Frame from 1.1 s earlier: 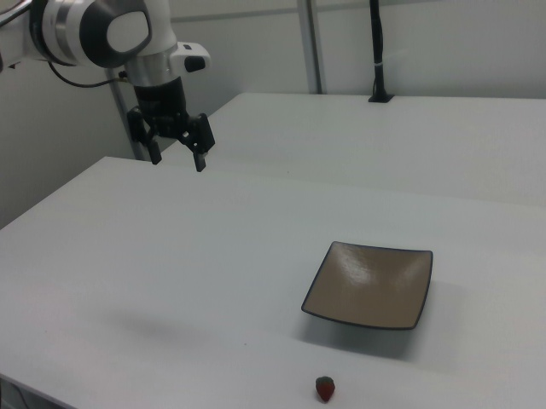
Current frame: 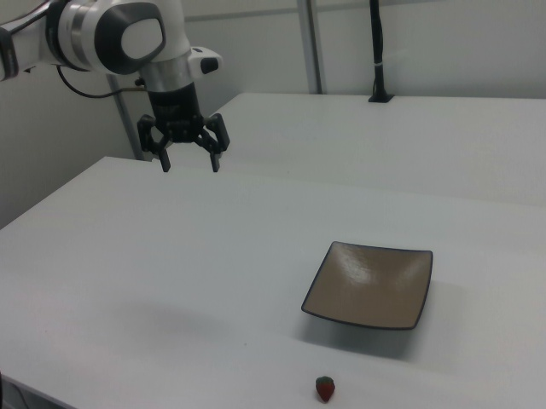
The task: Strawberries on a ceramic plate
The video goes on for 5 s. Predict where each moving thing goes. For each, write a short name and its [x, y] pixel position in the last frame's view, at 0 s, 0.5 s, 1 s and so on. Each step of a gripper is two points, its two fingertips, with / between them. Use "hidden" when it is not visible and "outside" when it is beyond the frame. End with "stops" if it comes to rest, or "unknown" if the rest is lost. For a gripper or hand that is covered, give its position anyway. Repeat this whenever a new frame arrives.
red strawberry: [325, 389] [325, 389] [325, 389] [325, 389] [325, 389] [325, 389] [325, 389] [324, 385] [321, 376] [335, 345] [353, 309]
gripper: [215, 171]/[170, 170] [222, 171]/[174, 177] [230, 191]/[177, 191] [286, 255]/[231, 251] [337, 317]/[281, 317] [358, 373]/[304, 376] [354, 399]/[305, 402] [344, 398]/[314, 400] [335, 388]/[318, 390] [332, 316]/[313, 317] [346, 271]/[329, 269]

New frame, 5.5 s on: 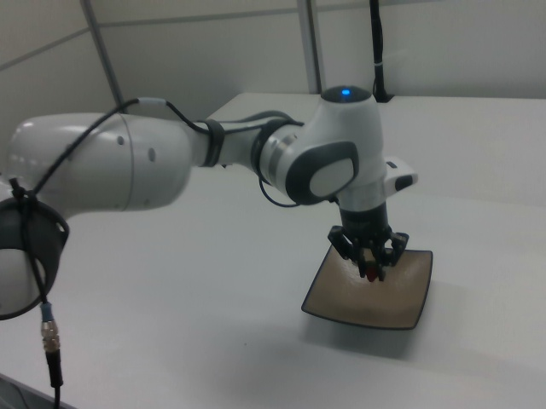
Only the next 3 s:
red strawberry: [371, 271] [364, 280] [357, 289] [362, 296] [368, 302] stops
gripper: [382, 278]/[366, 276] [389, 291]/[368, 288] [392, 275]/[348, 267] [321, 220]/[281, 206] [234, 177]/[196, 166] [198, 168]/[158, 162] [201, 169]/[161, 162]

